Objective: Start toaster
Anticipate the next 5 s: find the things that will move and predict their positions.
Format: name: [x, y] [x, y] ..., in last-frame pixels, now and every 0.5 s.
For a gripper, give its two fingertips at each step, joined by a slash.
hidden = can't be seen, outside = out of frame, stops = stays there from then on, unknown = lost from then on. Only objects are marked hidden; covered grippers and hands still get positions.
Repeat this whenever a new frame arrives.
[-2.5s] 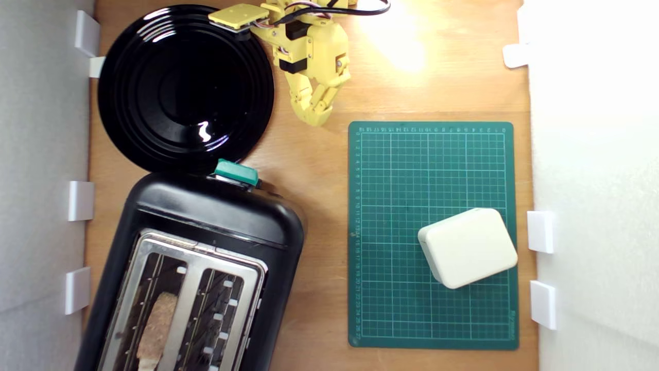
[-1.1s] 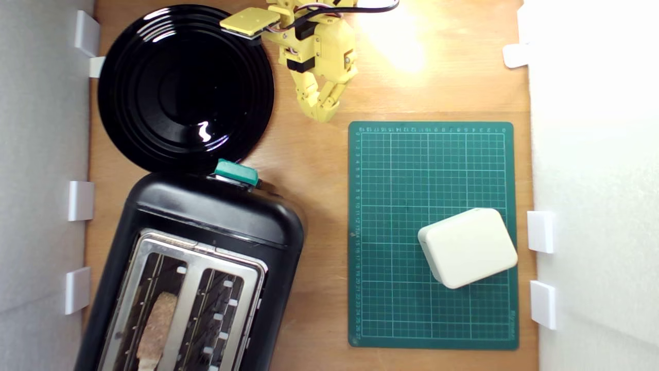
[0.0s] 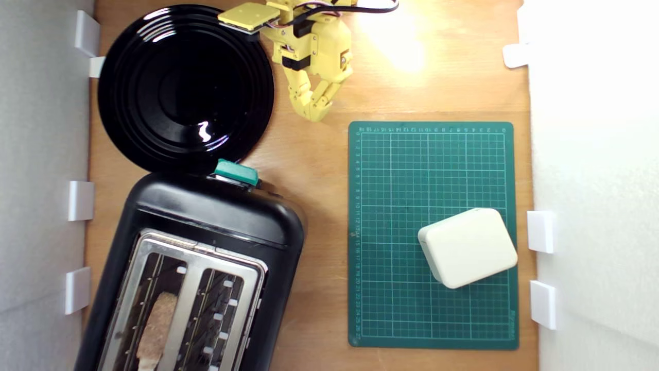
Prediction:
slice of bread: [157, 331] [157, 331] [157, 331] [157, 331] [157, 331] [157, 331] [157, 330] [161, 328] [166, 325] [171, 322] hidden
yellow robot gripper: [309, 118]/[315, 121] [280, 114]/[288, 117] [252, 127]/[263, 130] [233, 148]/[243, 152] [229, 161]/[239, 164] [227, 170]/[237, 174] [225, 175]/[235, 180] [228, 176]/[238, 180] [232, 178]/[241, 181] [236, 180]/[245, 183] [238, 181]/[247, 184]

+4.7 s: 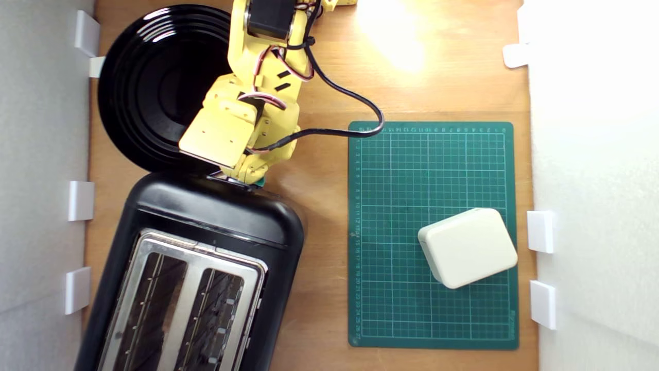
yellow robot gripper: [238, 180]/[246, 183] [239, 181]/[247, 184] [239, 181]/[248, 184] [240, 181]/[248, 184] [240, 181]/[248, 184] [240, 182]/[248, 185] [240, 177]/[249, 180] [245, 160]/[253, 163] [237, 149]/[248, 153] [250, 132]/[261, 135] [268, 137]/[277, 140]

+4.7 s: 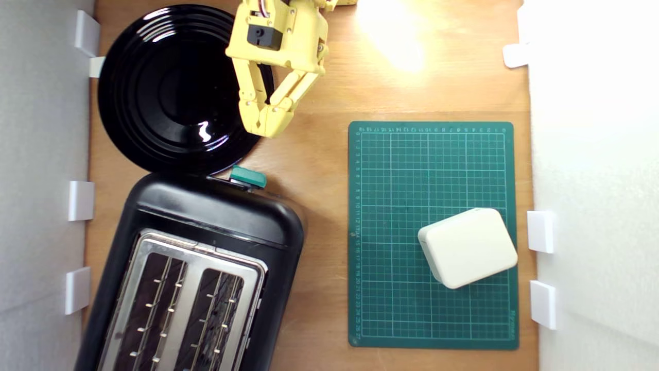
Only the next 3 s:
yellow robot gripper: [256, 133]/[267, 136] [275, 140]/[284, 143] [284, 130]/[292, 133] [287, 123]/[295, 126] [294, 120]/[301, 122] [307, 120]/[313, 122] [312, 120]/[318, 122]

